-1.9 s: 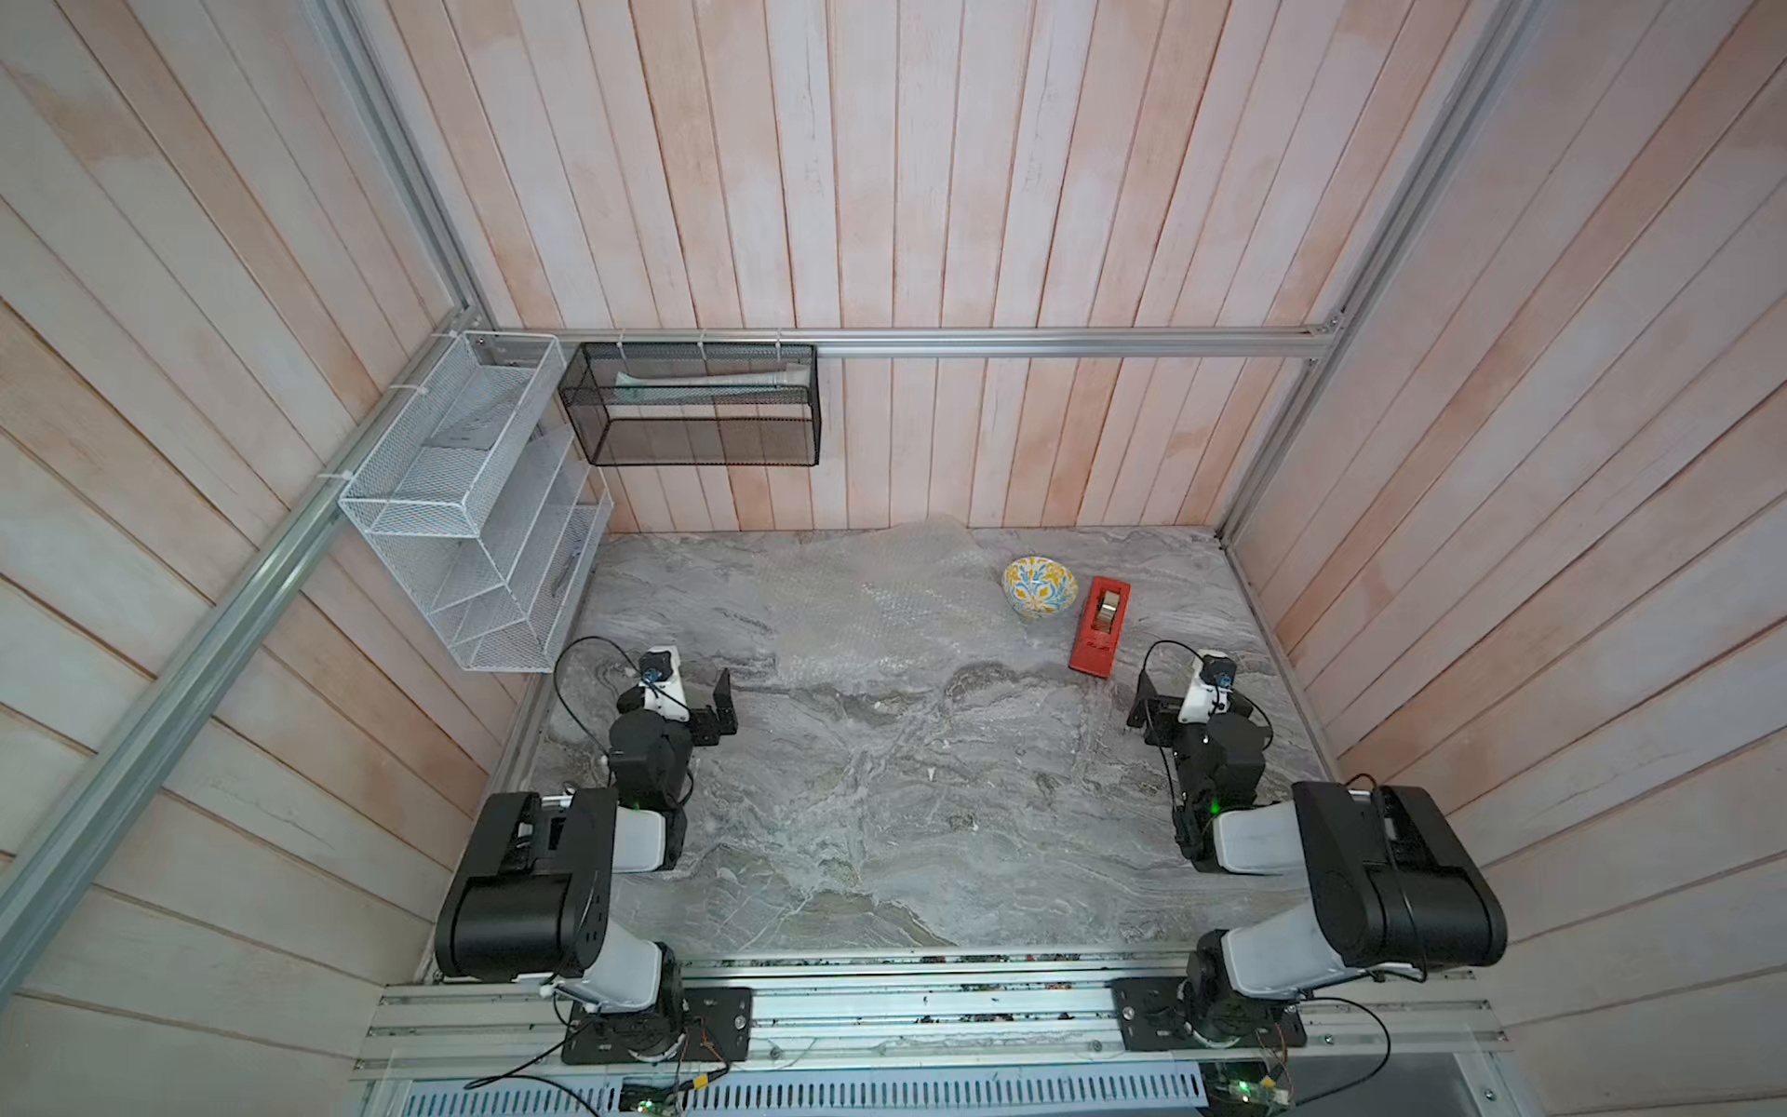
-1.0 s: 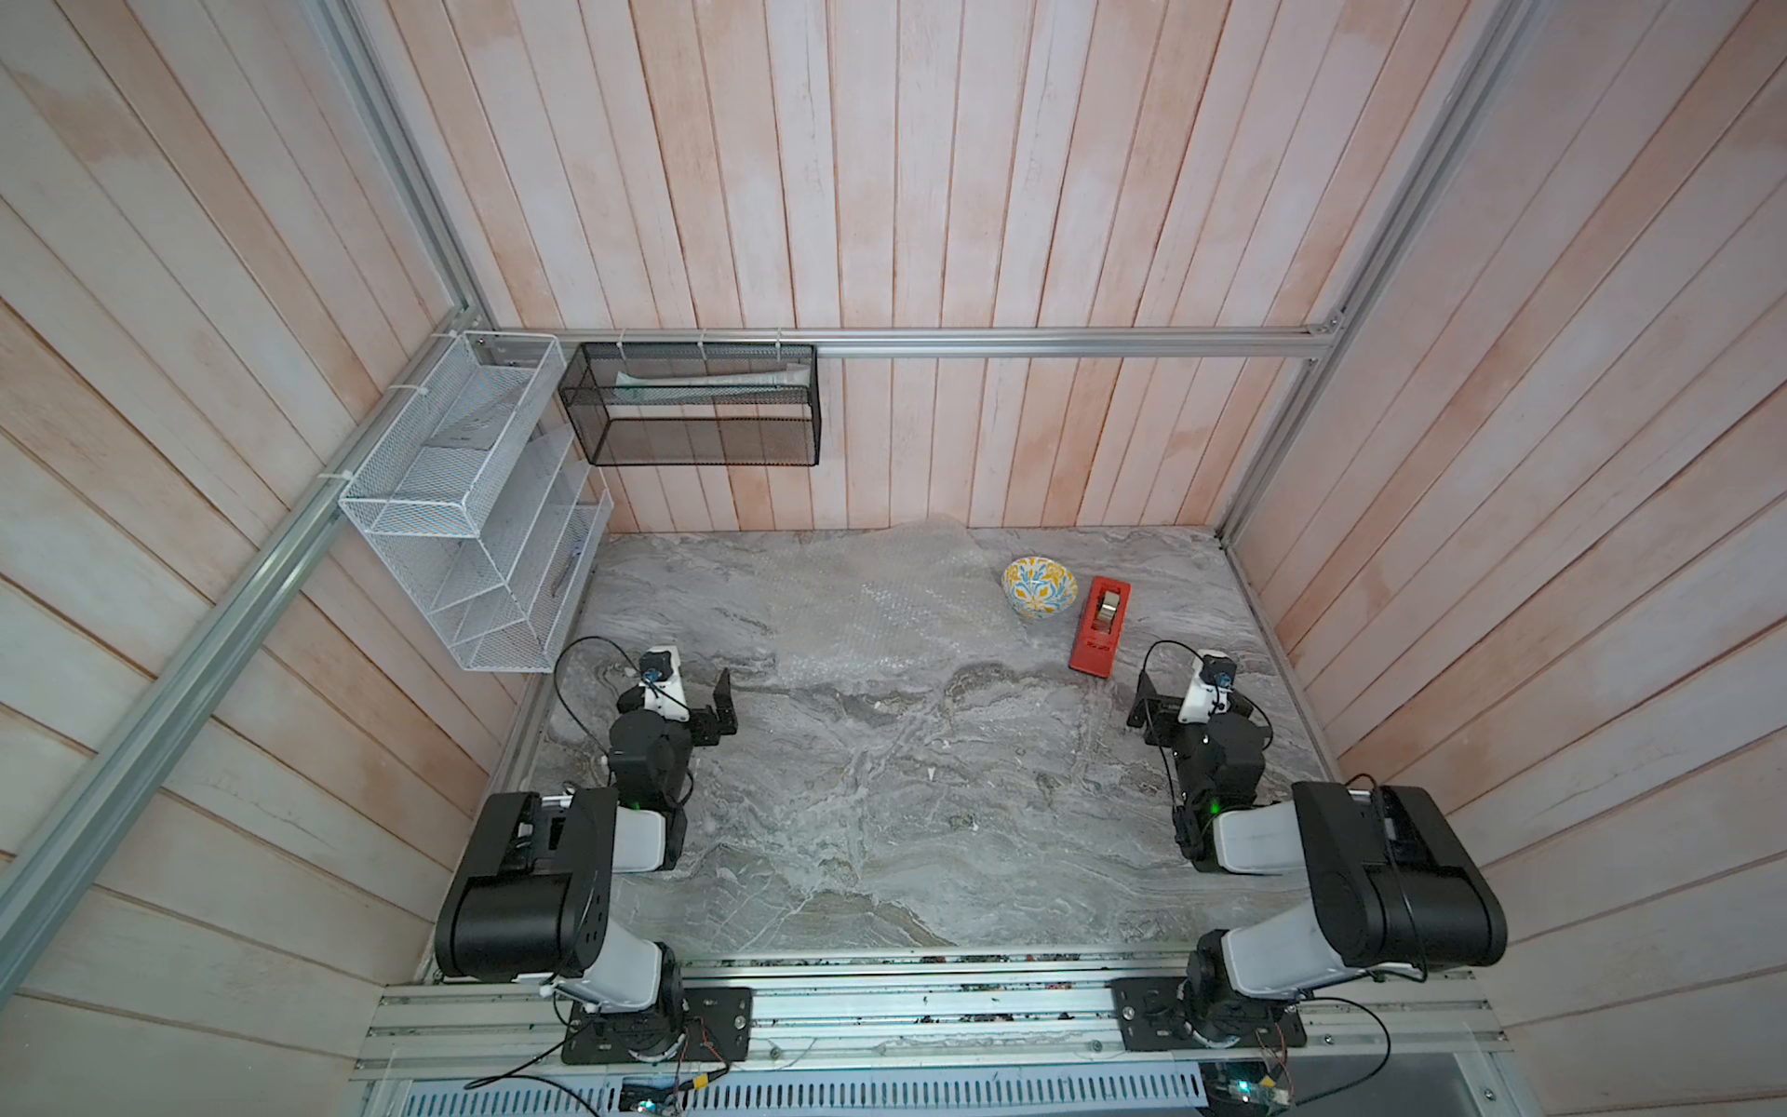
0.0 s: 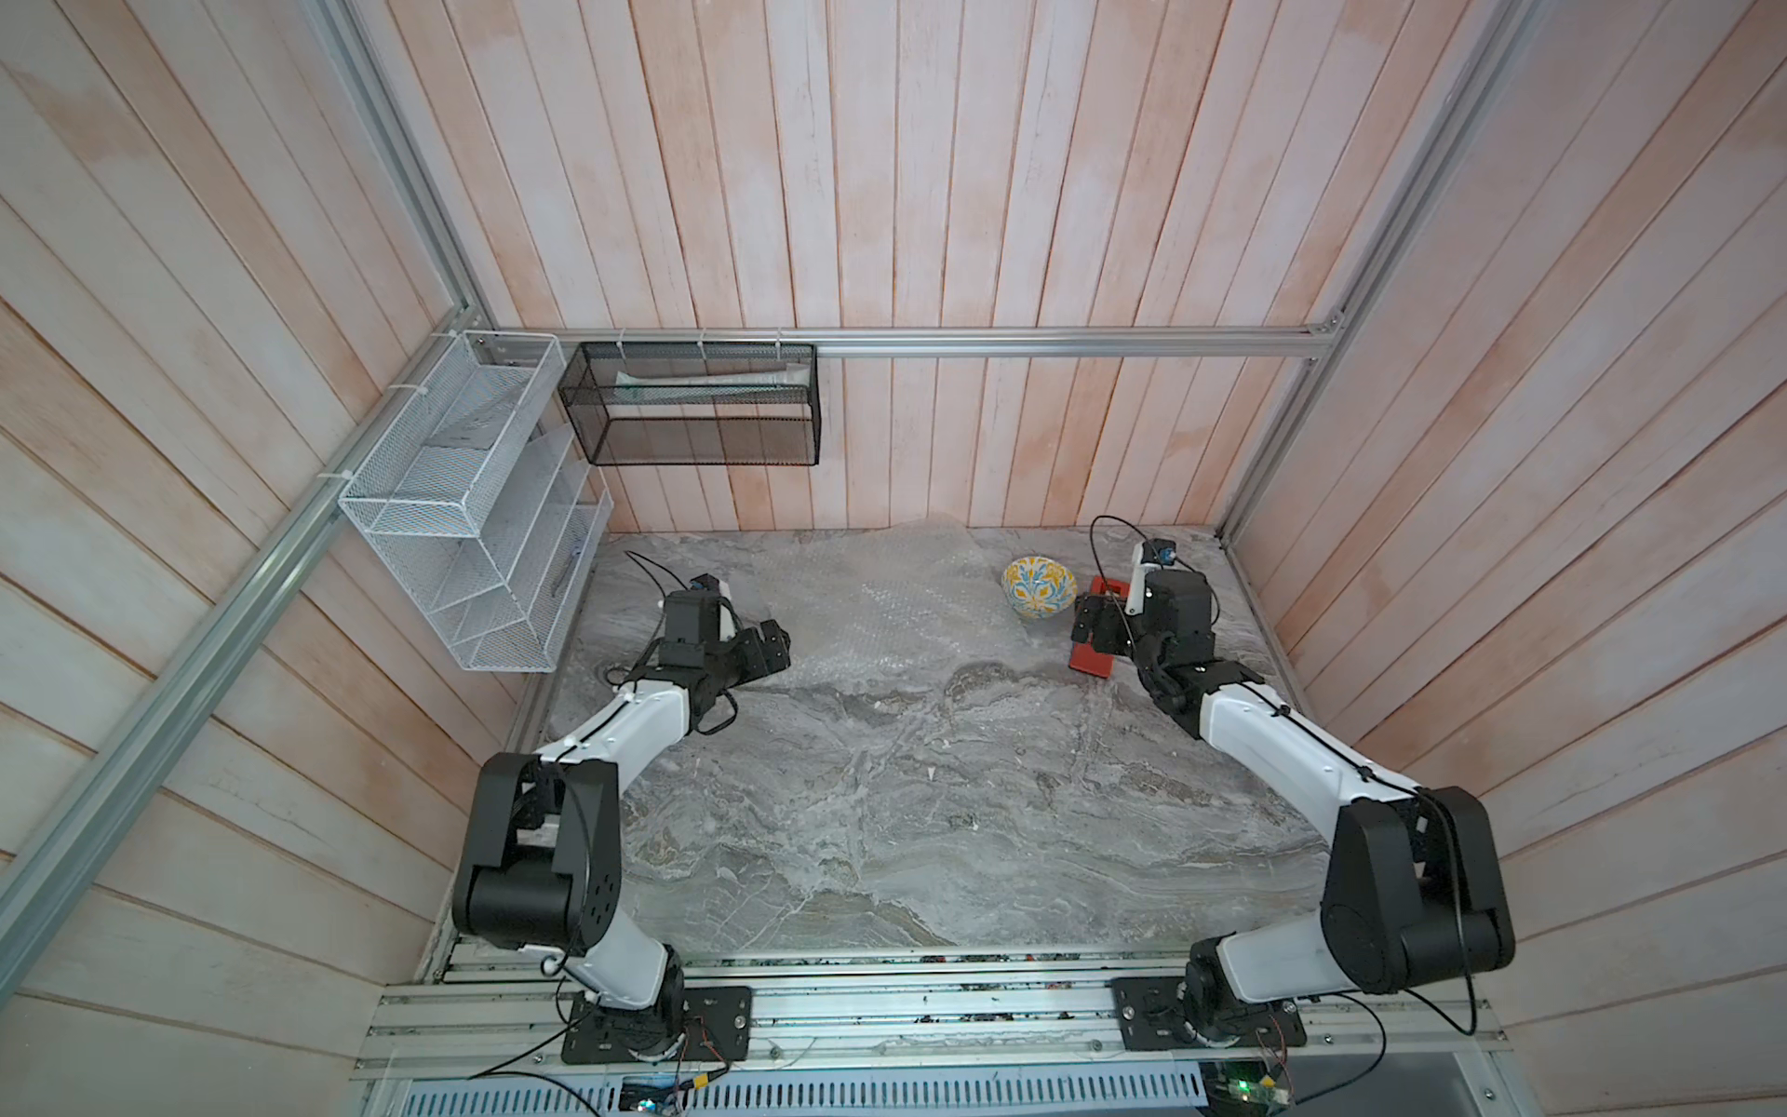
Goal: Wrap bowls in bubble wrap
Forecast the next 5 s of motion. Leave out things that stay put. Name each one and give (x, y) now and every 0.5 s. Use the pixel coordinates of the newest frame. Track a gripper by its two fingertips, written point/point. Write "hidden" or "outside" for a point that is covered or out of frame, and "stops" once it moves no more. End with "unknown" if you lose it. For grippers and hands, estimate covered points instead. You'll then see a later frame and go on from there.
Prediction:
robot's left gripper: (734, 658)/(788, 639) (768, 664)/(810, 646) (783, 667)/(798, 660) (770, 695)/(770, 695) (753, 786)/(754, 785) (767, 798)/(767, 798) (749, 805)/(778, 792) (720, 807)/(758, 783) (714, 807)/(753, 781) (708, 803)/(747, 774) (700, 817)/(740, 782)
robot's right gripper: (1081, 600)/(1145, 609) (1023, 584)/(1075, 591) (1004, 576)/(1048, 581) (993, 584)/(1036, 583) (993, 589)/(1036, 581) (997, 607)/(1029, 596) (1011, 605)/(1023, 600) (1014, 601)/(1018, 599) (1008, 602)/(1011, 600) (963, 608)/(967, 606) (854, 671)/(858, 668)

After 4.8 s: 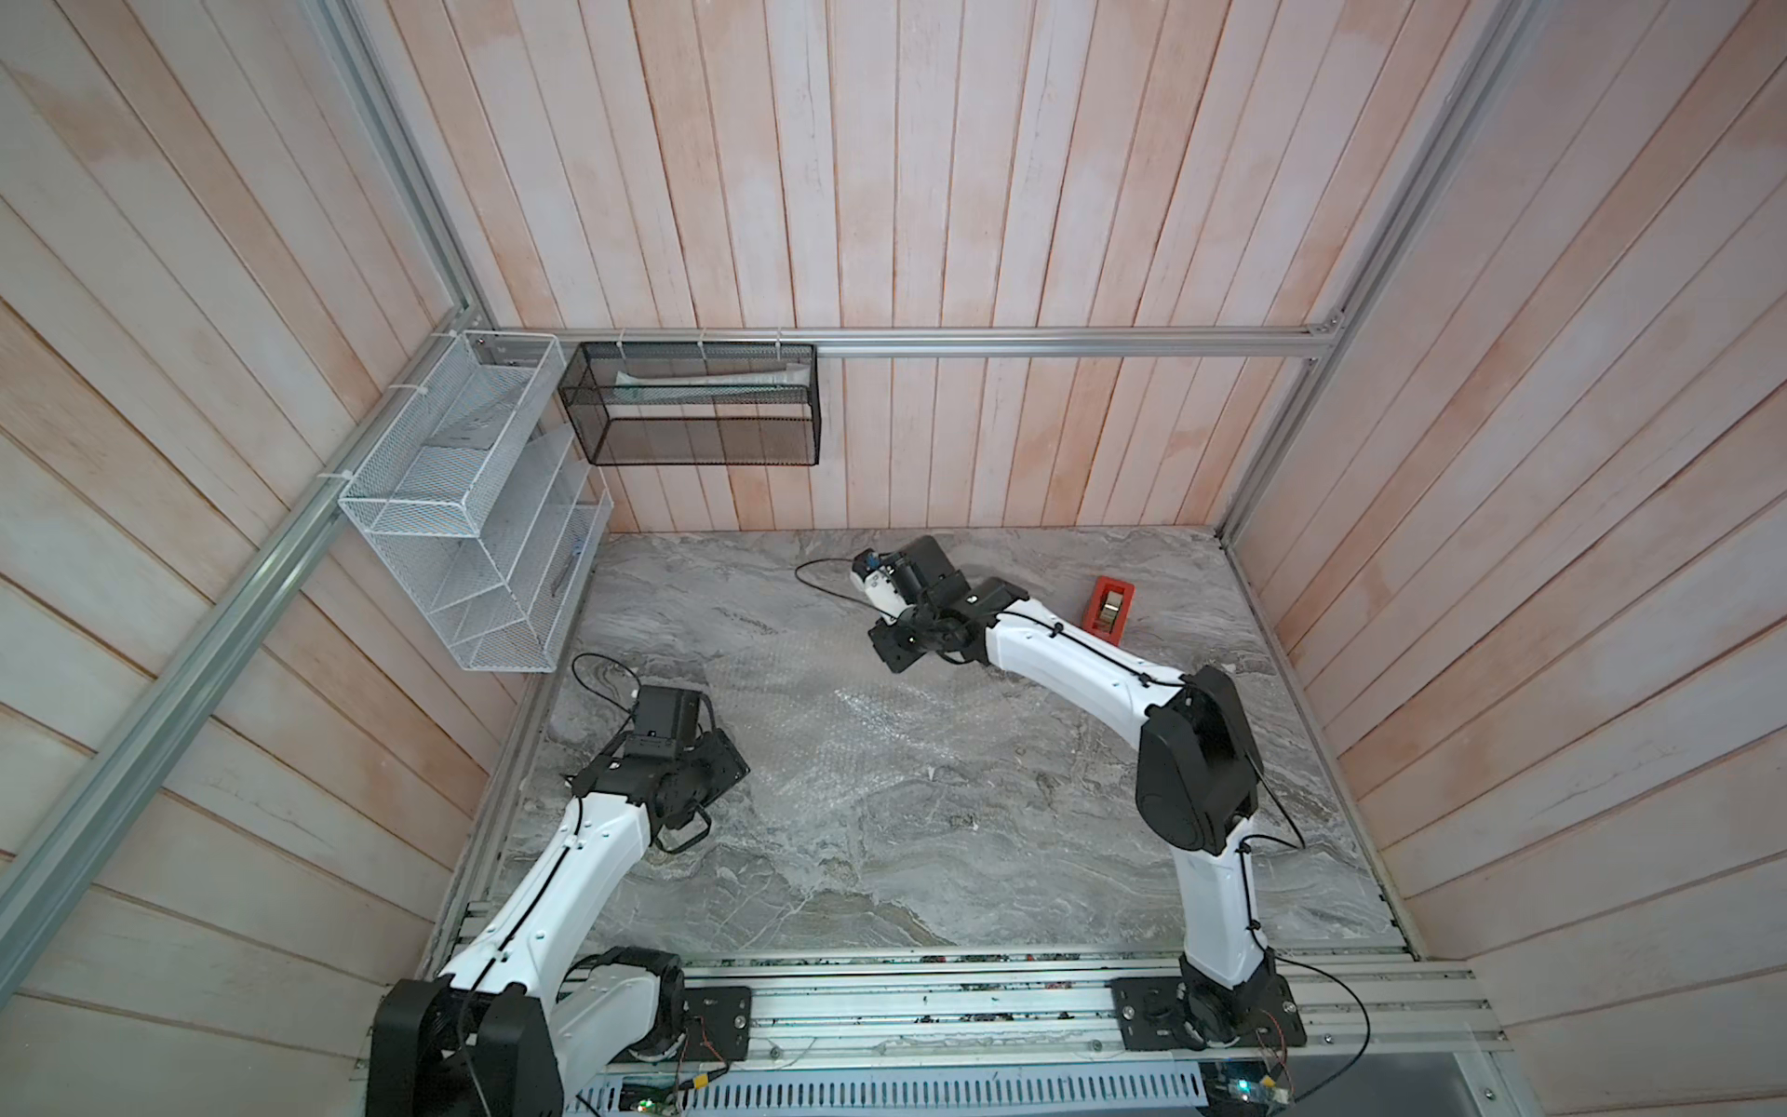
robot's left gripper: (699, 792)/(738, 761) (706, 830)/(745, 794) (717, 833)/(752, 799) (727, 831)/(760, 799) (733, 828)/(763, 798) (735, 826)/(766, 796) (750, 818)/(769, 800) (770, 784)/(770, 784) (808, 693)/(809, 692) (843, 653)/(843, 653) (852, 671)/(854, 669)
robot's right gripper: (880, 638)/(884, 636) (847, 693)/(851, 690) (828, 686)/(831, 684) (821, 694)/(824, 691) (814, 700)/(823, 693) (800, 709)/(828, 690) (815, 644)/(857, 624) (918, 639)/(973, 631) (942, 616)/(993, 615) (946, 604)/(992, 610) (929, 590)/(969, 596)

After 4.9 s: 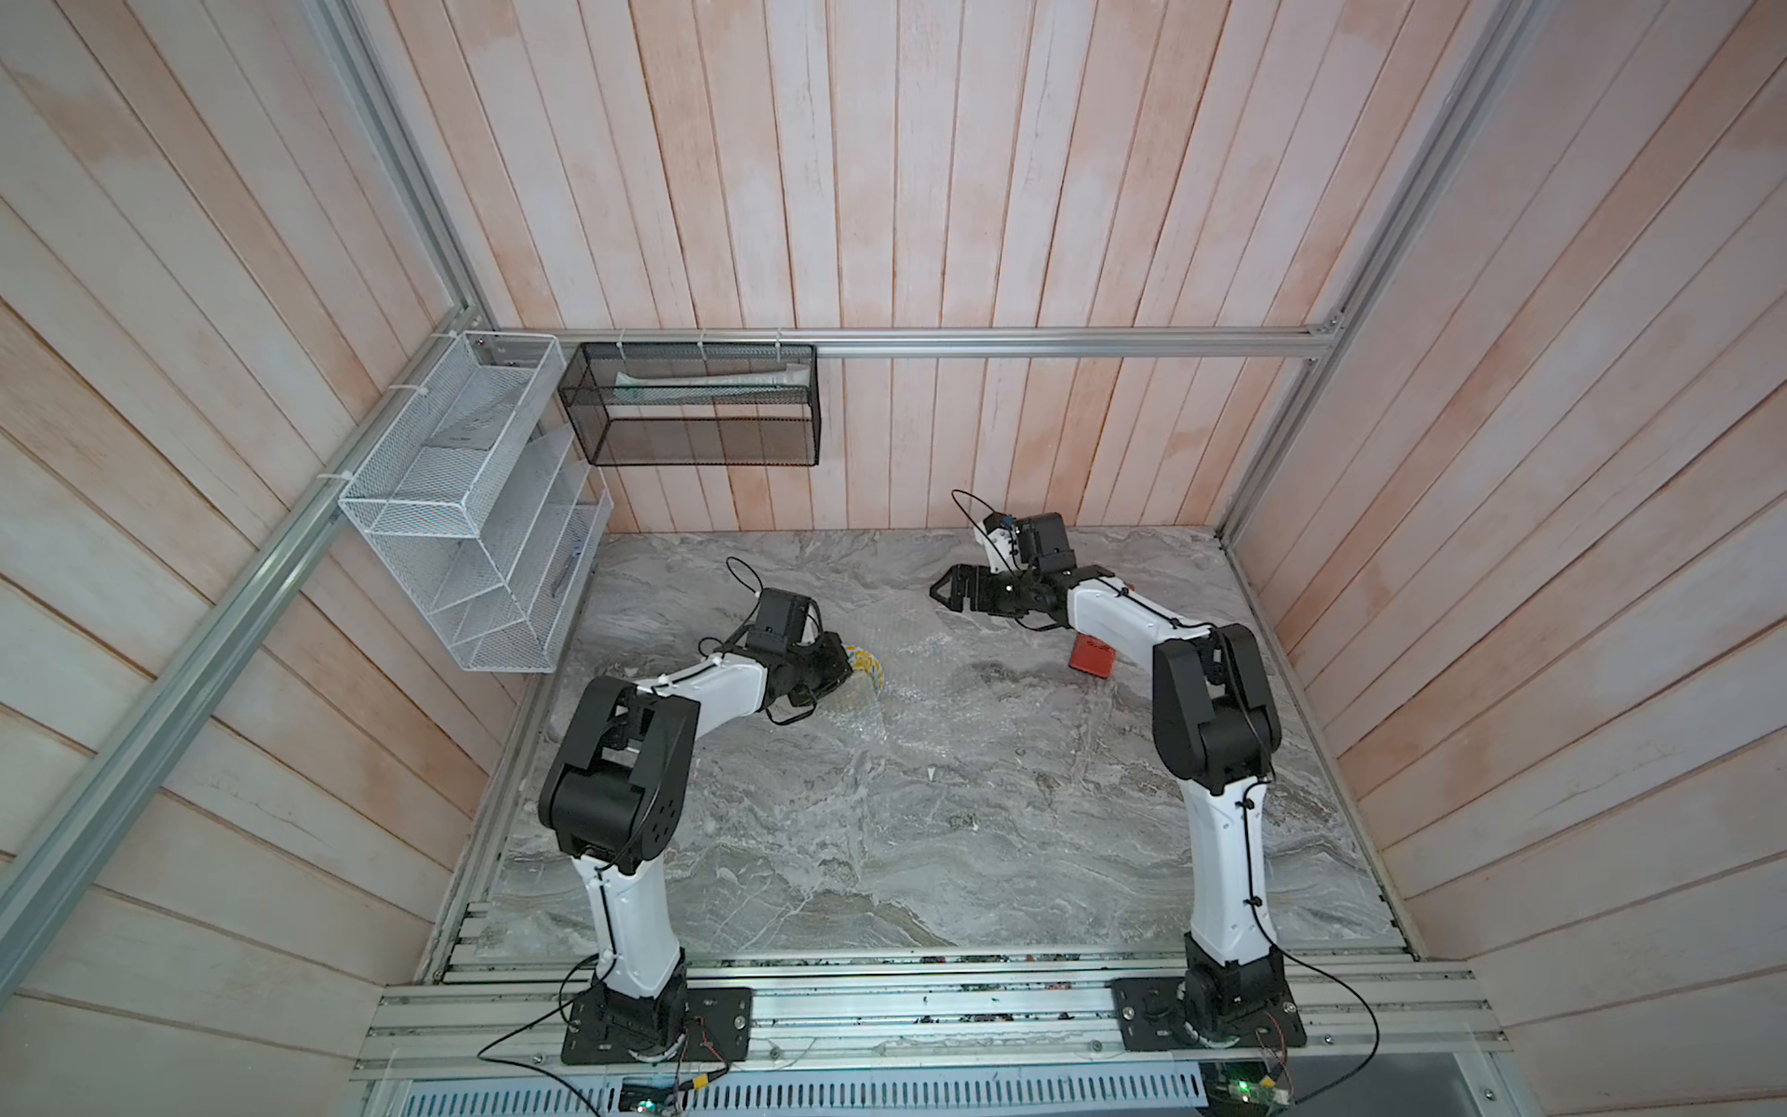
robot's left gripper: (851, 670)/(851, 670) (851, 673)/(859, 668) (851, 677)/(859, 671) (851, 677)/(859, 672) (858, 679)/(867, 674) (860, 678)/(868, 673) (860, 668)/(868, 662) (851, 679)/(859, 672) (824, 671)/(836, 661) (798, 731)/(818, 711) (813, 703)/(832, 680)
robot's right gripper: (932, 591)/(974, 597) (906, 590)/(941, 593) (889, 597)/(917, 599) (894, 619)/(897, 619) (886, 617)/(886, 617) (870, 669)/(871, 670) (869, 675)/(871, 676) (863, 683)/(866, 684) (857, 689)/(859, 690) stops

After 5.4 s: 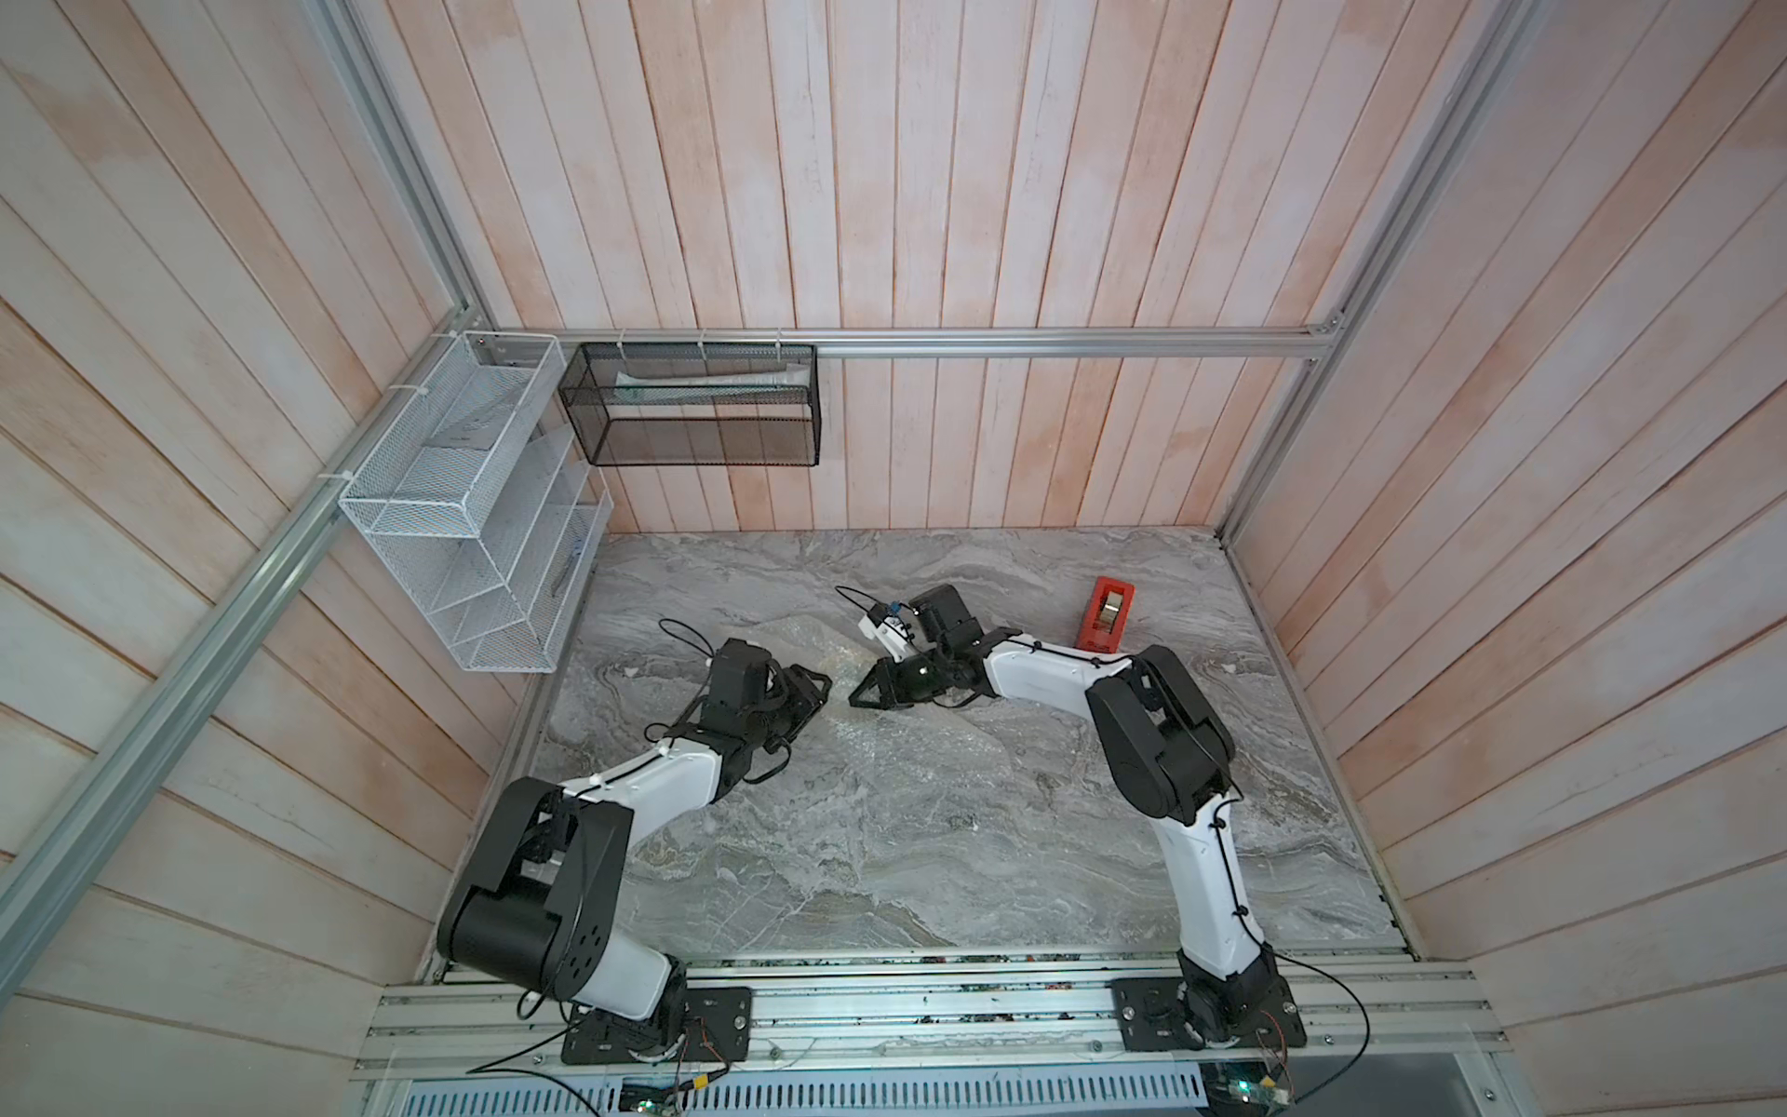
robot's left gripper: (808, 704)/(829, 681) (788, 739)/(813, 711) (809, 710)/(830, 684) (784, 716)/(806, 686) (795, 708)/(823, 674) (810, 702)/(830, 677) (821, 693)/(830, 683) stops
robot's right gripper: (850, 702)/(852, 702) (848, 703)/(850, 703) (848, 704)/(851, 703) (844, 702)/(846, 702) (835, 701)/(837, 701) (834, 701)/(837, 701) (838, 694)/(851, 692) (907, 659)/(930, 661) (961, 681)/(989, 691) (959, 698)/(984, 708) (968, 730)/(986, 736)

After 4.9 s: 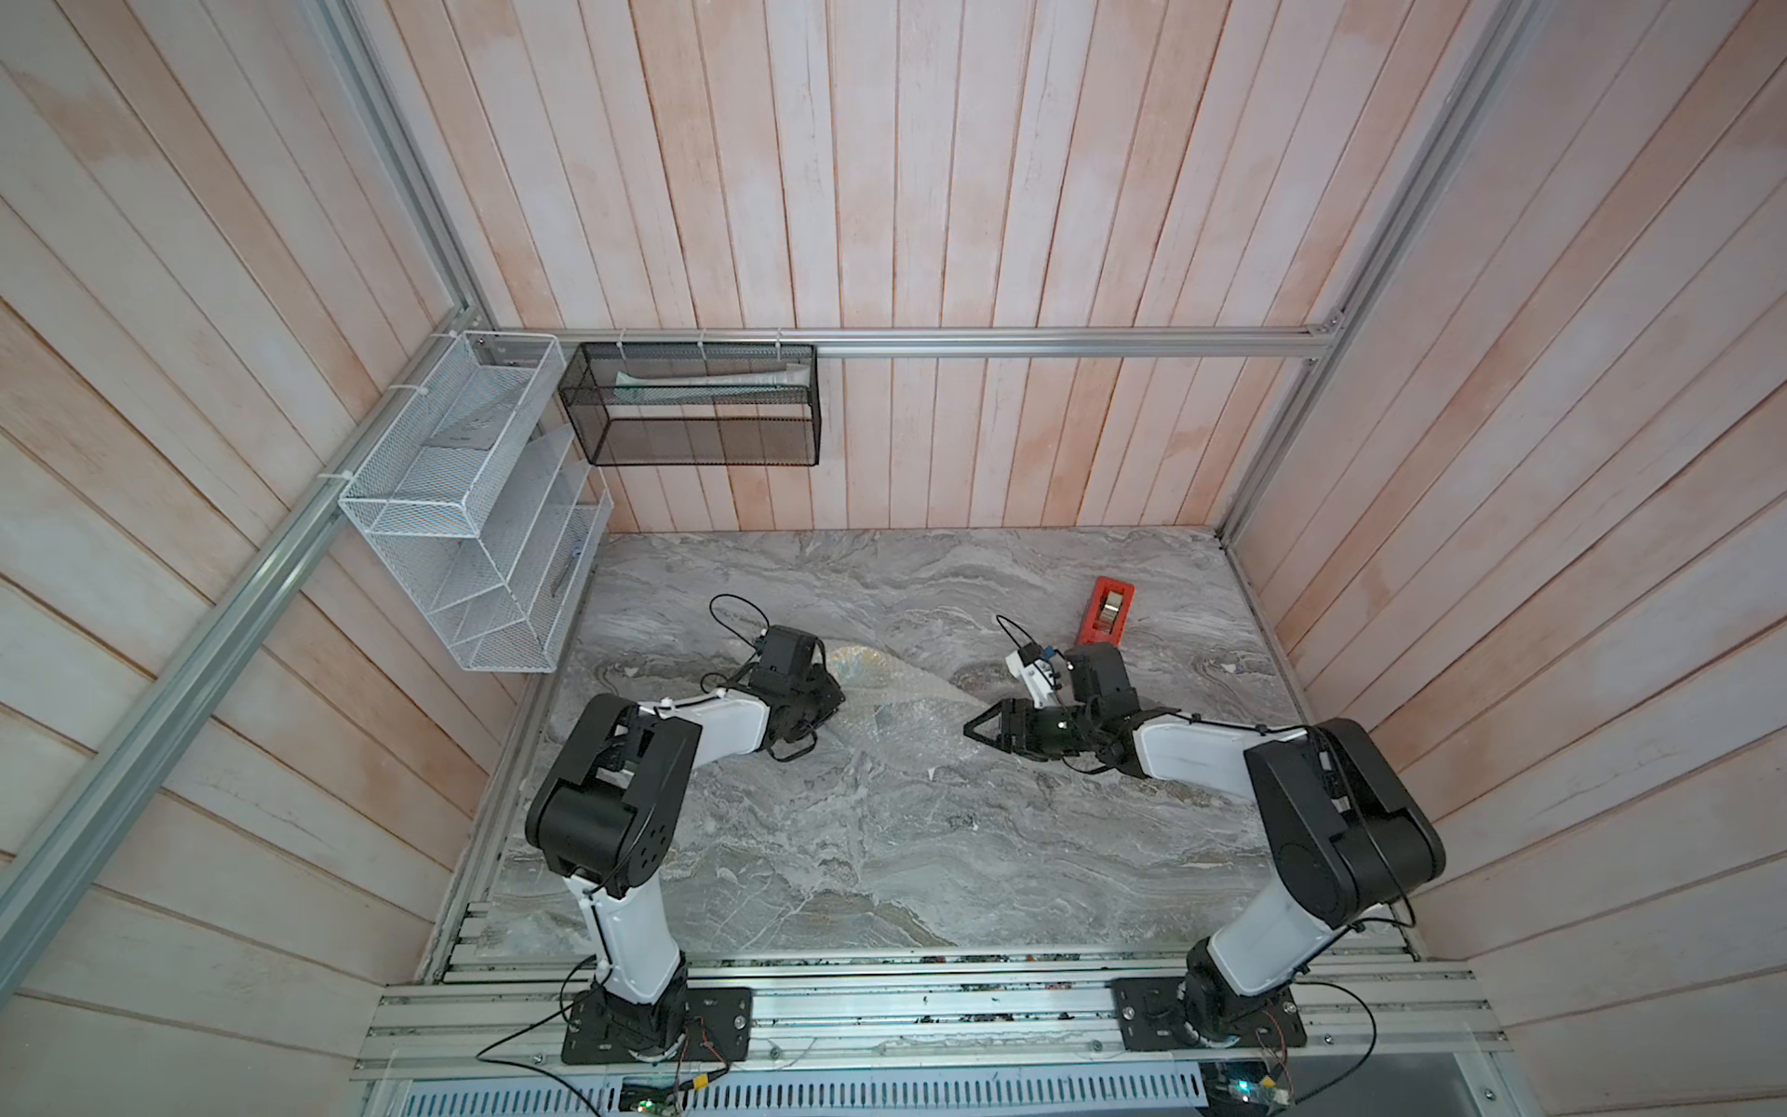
clear bubble wrap sheet: (905, 729) (905, 729) (907, 718) (880, 693) (860, 681) (846, 676) stops
robot's left gripper: (830, 701)/(833, 699) (830, 700)/(833, 697) (836, 698)/(839, 696) (839, 696)/(842, 693) (843, 696)/(846, 693) (835, 697)/(838, 694) (816, 705)/(834, 690) (793, 718)/(816, 690) (816, 716)/(838, 689) (828, 707)/(835, 700) (828, 702)/(831, 699)
robot's right gripper: (967, 730)/(987, 736) (980, 737)/(981, 738) (974, 734)/(974, 734) (905, 672)/(906, 672) (859, 670)/(859, 670) (844, 676)/(844, 676) (838, 679)/(838, 679) (834, 680)/(835, 680) stops

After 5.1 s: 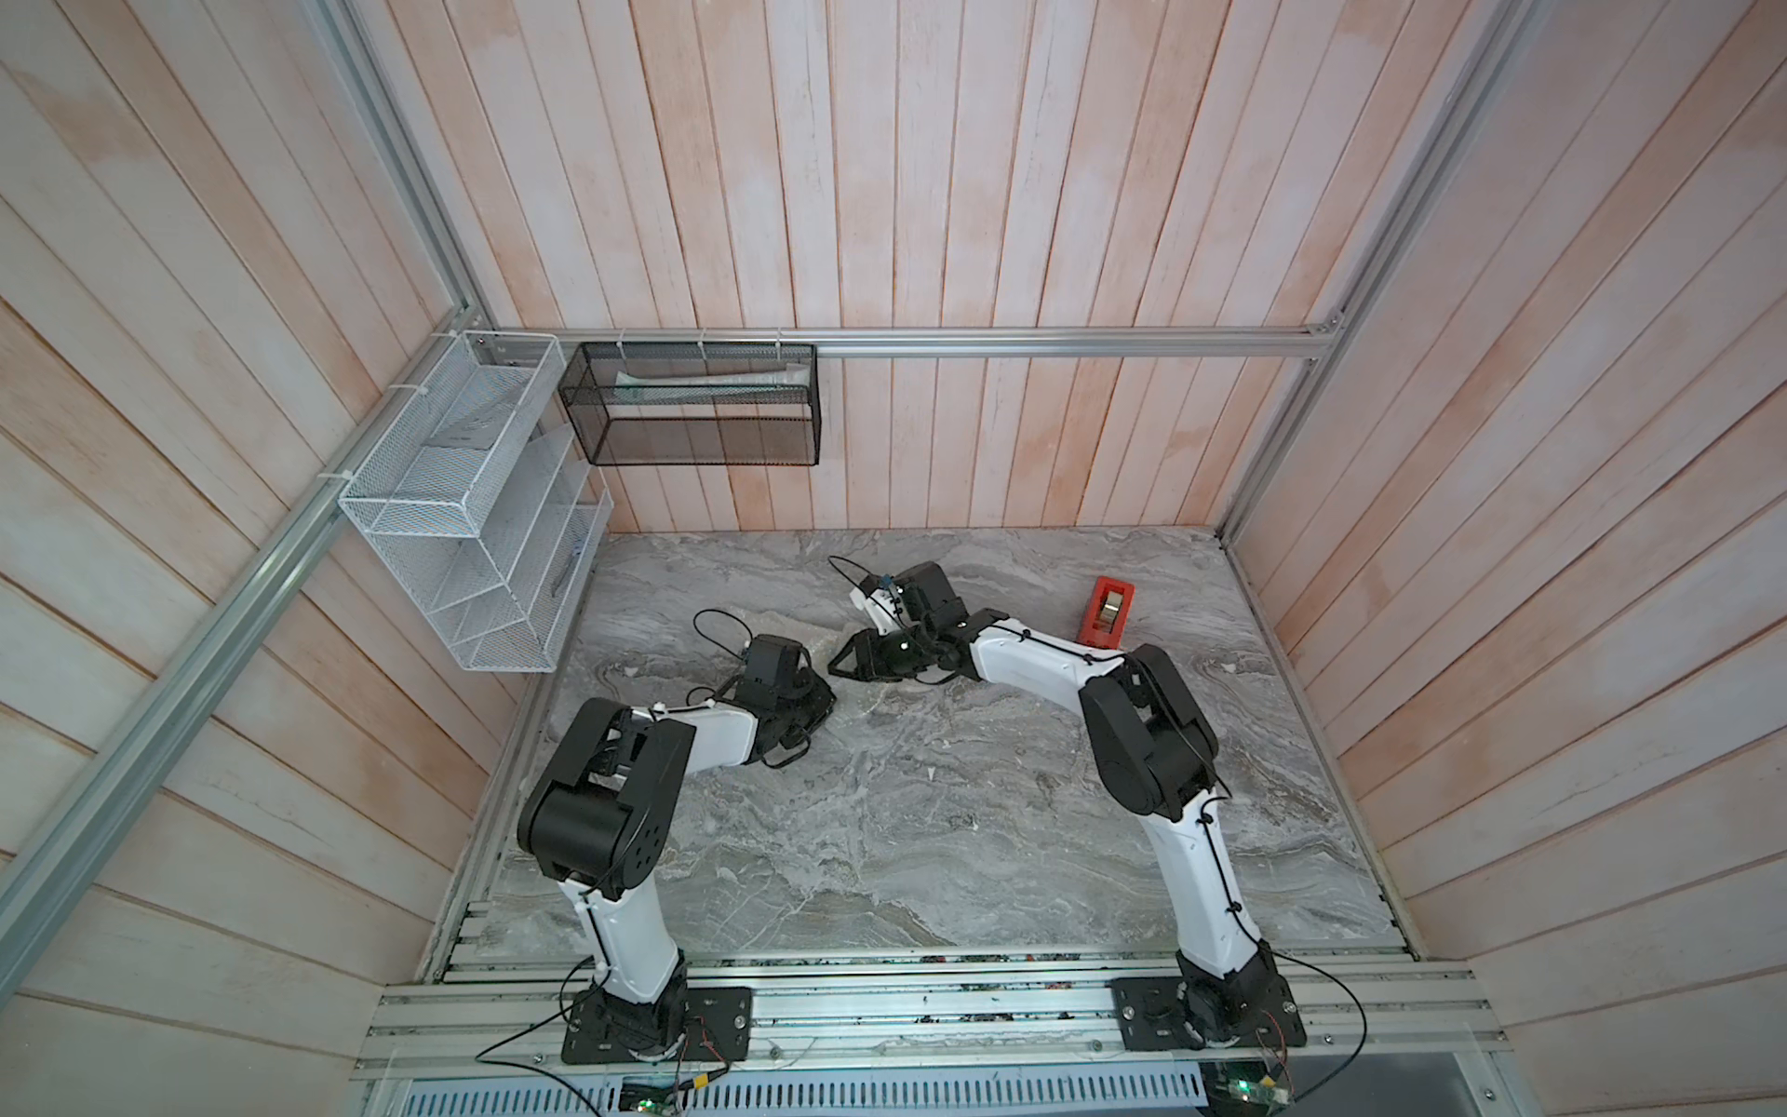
robot's left gripper: (828, 703)/(831, 700) (828, 704)/(830, 702) (827, 706)/(829, 704) (827, 707)/(829, 705) (823, 708)/(828, 703) (766, 694)/(790, 666) (742, 695)/(767, 663) (753, 673)/(775, 644) (764, 662)/(782, 638) (790, 631)/(793, 629) (834, 624)/(834, 624)
robot's right gripper: (830, 668)/(846, 669) (888, 636)/(911, 641) (880, 678)/(909, 681) (857, 664)/(883, 667) (852, 680)/(861, 681) (859, 685)/(864, 686) (873, 694)/(878, 694) stops

